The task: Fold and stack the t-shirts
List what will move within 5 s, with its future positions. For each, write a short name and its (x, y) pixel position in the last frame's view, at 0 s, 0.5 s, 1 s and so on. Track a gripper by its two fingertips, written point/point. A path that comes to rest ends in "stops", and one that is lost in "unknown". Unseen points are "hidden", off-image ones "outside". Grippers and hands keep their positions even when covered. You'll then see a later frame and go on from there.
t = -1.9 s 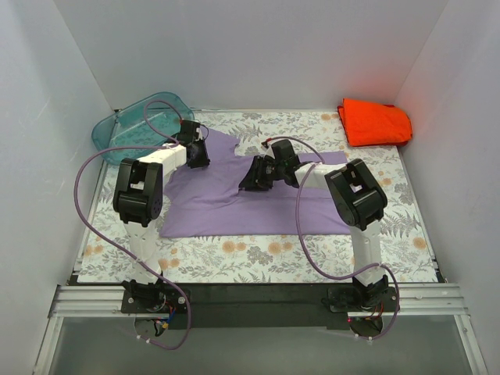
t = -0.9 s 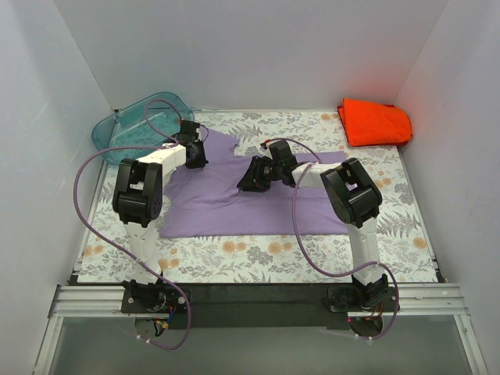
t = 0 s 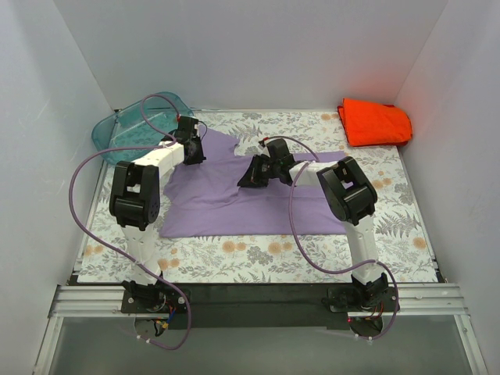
purple t-shirt: (258, 191) (258, 191) (258, 191) (258, 191) (258, 191) (261, 192) (267, 196) stops
robot's left gripper: (198, 161)/(199, 161) (194, 157)/(195, 157) (191, 159)/(195, 158) (177, 155)/(195, 149) (169, 211)/(187, 202) (175, 237)/(188, 228) (167, 234)/(181, 221) (166, 245)/(173, 238) (165, 239)/(167, 237) (156, 237)/(172, 221) (174, 189)/(190, 179)
robot's right gripper: (238, 184)/(238, 184) (236, 178)/(236, 178) (235, 180)/(238, 181) (259, 166)/(268, 167) (313, 199)/(327, 200) (328, 217)/(341, 222) (337, 219)/(349, 226) (338, 219)/(350, 226) (340, 219)/(351, 226) (342, 222)/(354, 229) (342, 189)/(354, 194)

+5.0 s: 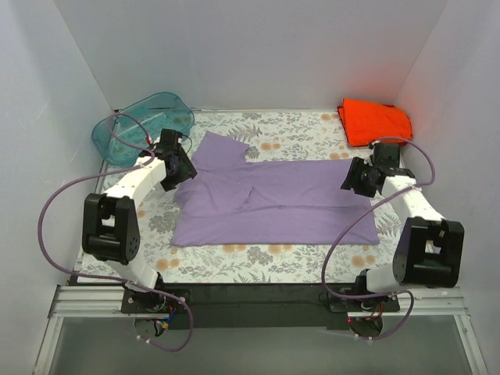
robot's left gripper: (175, 187)/(190, 177) (184, 165)/(194, 162) (186, 163)/(192, 161) (189, 162)/(191, 162) (190, 162)/(191, 162) (189, 162)/(191, 162) (188, 156)/(190, 156) (185, 154)/(187, 154) (182, 157)/(184, 157) (180, 169)/(182, 168) (179, 180)/(180, 180)
robot's right gripper: (342, 187)/(354, 191) (348, 167)/(358, 169) (346, 163)/(356, 164) (348, 160)/(359, 160) (349, 159)/(355, 160) (352, 159)/(352, 159) (356, 156)/(356, 156) (360, 157)/(360, 157) (363, 163)/(363, 163) (368, 174)/(368, 174) (373, 181)/(373, 181)

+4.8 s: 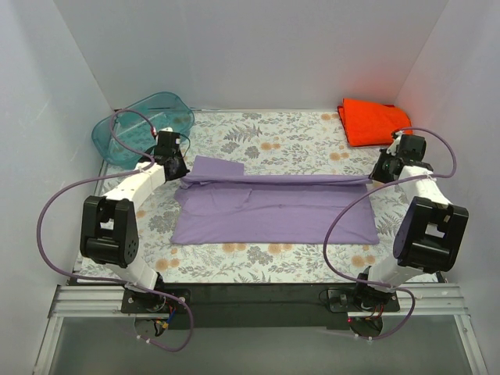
robot's left gripper: (179, 174)/(181, 173) (179, 188)/(181, 188) (179, 194)/(184, 192) (175, 178)/(193, 171) (184, 176)/(200, 171) (188, 169)/(202, 165) (195, 166)/(201, 165) (198, 166)/(200, 165) (195, 171)/(196, 170) (193, 197)/(194, 197) (195, 229)/(196, 229)
robot's right gripper: (371, 176)/(371, 176) (372, 189)/(372, 189) (365, 193)/(368, 194) (349, 173)/(359, 178) (266, 169)/(273, 169) (241, 173)/(247, 173) (239, 172)/(242, 172) (239, 172)/(239, 172) (239, 177)/(239, 177) (239, 198)/(239, 198) (247, 217)/(247, 217)

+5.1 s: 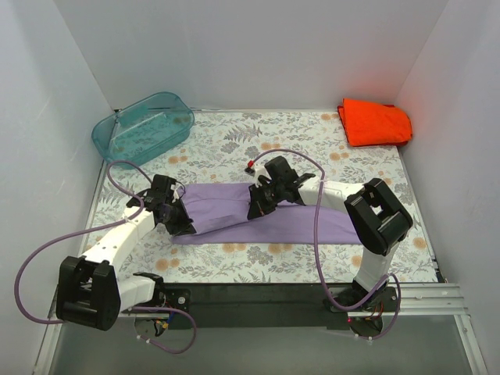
robot's left gripper: (194, 232)/(196, 231) (191, 241)/(195, 238) (185, 240)/(199, 231) (187, 216)/(199, 208) (184, 201)/(192, 196) (183, 195)/(190, 190) (183, 189)/(193, 183) (184, 189)/(194, 183) (183, 187)/(194, 180) (180, 205)/(193, 197) (191, 239)/(203, 232)
robot's right gripper: (247, 218)/(247, 218) (248, 225)/(250, 224) (257, 218)/(261, 215) (333, 187)/(343, 189) (356, 186)/(363, 191) (359, 179)/(364, 185) (358, 170)/(363, 175) (354, 172)/(357, 176) (354, 168)/(357, 172) (349, 190)/(351, 194) (299, 190)/(303, 190)

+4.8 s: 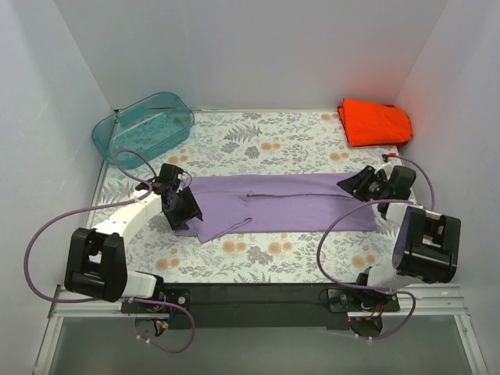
robot's left gripper: (189, 227)/(202, 220) (192, 244)/(202, 237) (198, 242)/(204, 237) (201, 241)/(205, 239) (202, 241)/(203, 240) (198, 237)/(199, 236) (194, 232)/(195, 231) (194, 218)/(195, 218) (191, 208)/(193, 207) (187, 206)/(195, 200) (189, 201)/(197, 195)
robot's right gripper: (338, 182)/(341, 185) (272, 209)/(276, 209) (251, 216)/(255, 216) (250, 217)/(255, 218) (248, 217)/(250, 218) (248, 220)/(248, 220) (246, 221)/(246, 221) (244, 203)/(244, 203) (241, 195)/(241, 195) (240, 188)/(241, 189) (240, 185)/(242, 185)

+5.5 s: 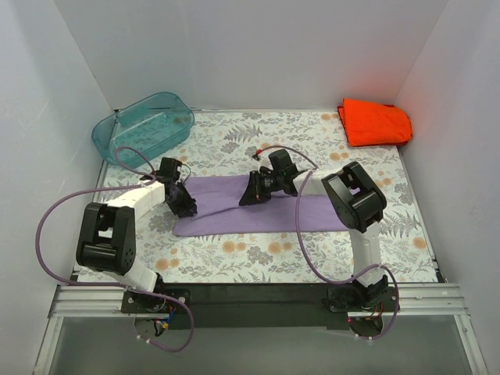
purple t-shirt: (273, 204) (273, 204) (273, 204) (281, 208) (291, 210) (291, 207) (288, 206) (299, 200) (308, 196) (306, 196) (302, 196)
robot's left gripper: (192, 214)/(195, 211) (179, 211)/(194, 200) (184, 236)/(199, 224) (192, 202)/(205, 194) (213, 159)/(233, 153) (186, 141)/(211, 131) (179, 198)/(204, 187) (184, 207)/(207, 195) (183, 204)/(208, 195) (183, 213)/(206, 205) (183, 209)/(206, 201)
robot's right gripper: (240, 202)/(241, 203) (266, 189)/(270, 189) (304, 223)/(311, 222) (296, 246)/(303, 244) (266, 256)/(272, 253) (251, 187)/(256, 184) (238, 166)/(243, 164) (273, 143)/(278, 144) (296, 161)/(302, 161) (298, 238)/(302, 237) (264, 244)/(268, 242)

